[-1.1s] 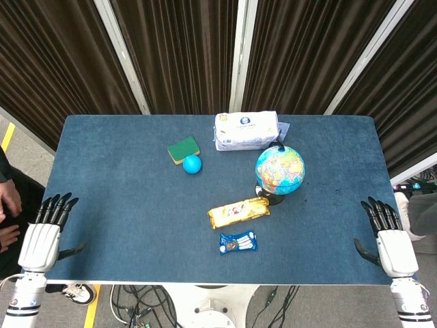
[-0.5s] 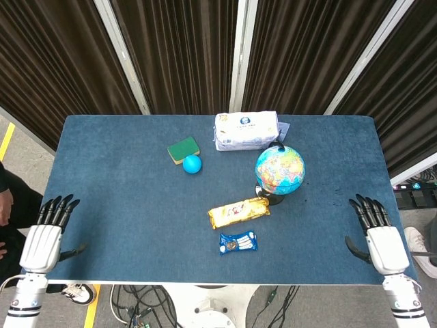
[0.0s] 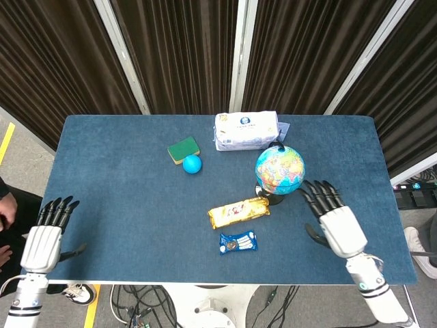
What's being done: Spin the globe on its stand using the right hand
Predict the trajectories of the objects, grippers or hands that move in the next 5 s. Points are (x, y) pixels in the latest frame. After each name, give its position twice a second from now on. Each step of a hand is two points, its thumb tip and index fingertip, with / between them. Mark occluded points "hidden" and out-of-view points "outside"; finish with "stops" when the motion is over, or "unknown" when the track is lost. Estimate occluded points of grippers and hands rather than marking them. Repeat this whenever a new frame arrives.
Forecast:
right robot hand: (306, 224)/(298, 189) (291, 217)/(279, 183) (301, 209)/(292, 174) (317, 203)/(311, 166) (311, 207)/(305, 171) (291, 214)/(280, 180) (301, 208)/(291, 173) (319, 204)/(315, 167) (303, 211)/(294, 176) (309, 209)/(302, 172) (313, 210)/(307, 174)

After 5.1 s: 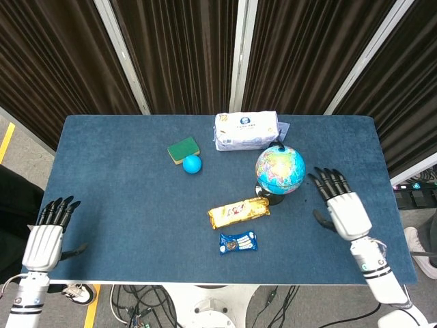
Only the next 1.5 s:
right robot hand: (314, 210)/(308, 174) (292, 216)/(279, 182) (322, 206)/(318, 170) (347, 221)/(348, 184)

